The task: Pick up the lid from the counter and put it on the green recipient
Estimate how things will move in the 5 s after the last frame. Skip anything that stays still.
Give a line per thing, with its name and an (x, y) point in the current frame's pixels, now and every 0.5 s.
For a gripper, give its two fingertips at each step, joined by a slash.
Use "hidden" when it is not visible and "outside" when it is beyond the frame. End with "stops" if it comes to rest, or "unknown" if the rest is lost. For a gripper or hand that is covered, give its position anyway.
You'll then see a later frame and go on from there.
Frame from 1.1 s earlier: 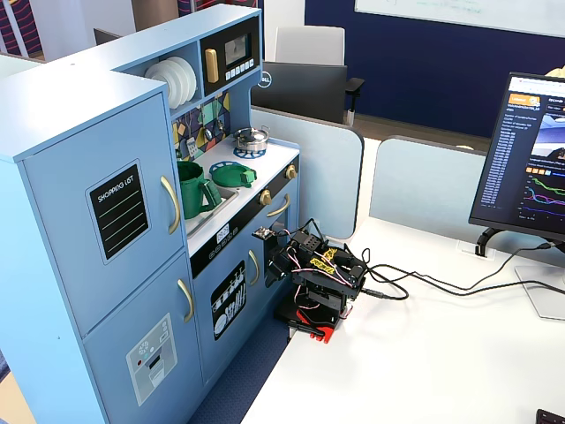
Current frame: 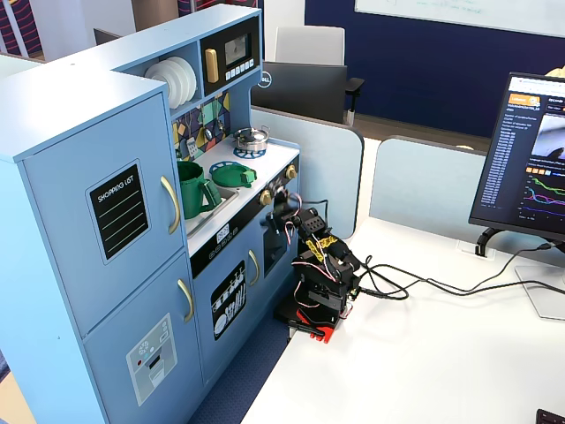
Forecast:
green lid: (232, 176) (232, 176) (232, 176) (232, 176) (219, 156) (198, 151) (187, 159) (186, 168) stops
black robot gripper: (260, 224)/(265, 227) (245, 184)/(246, 186) (240, 175)/(236, 181) (238, 174)/(235, 178) (228, 154)/(226, 158) (208, 147)/(207, 152) (196, 154)/(194, 160) (194, 160)/(191, 168) (196, 155)/(192, 166) (209, 151)/(194, 164) (252, 185)/(236, 200)

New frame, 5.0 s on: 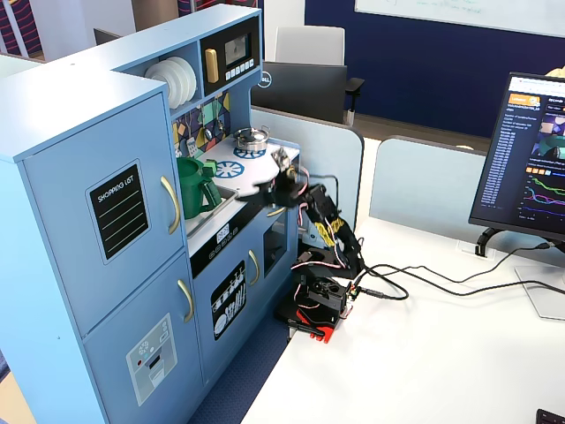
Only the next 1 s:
black robot gripper: (252, 185)/(236, 200) (261, 263)/(261, 281) (267, 285)/(269, 289)

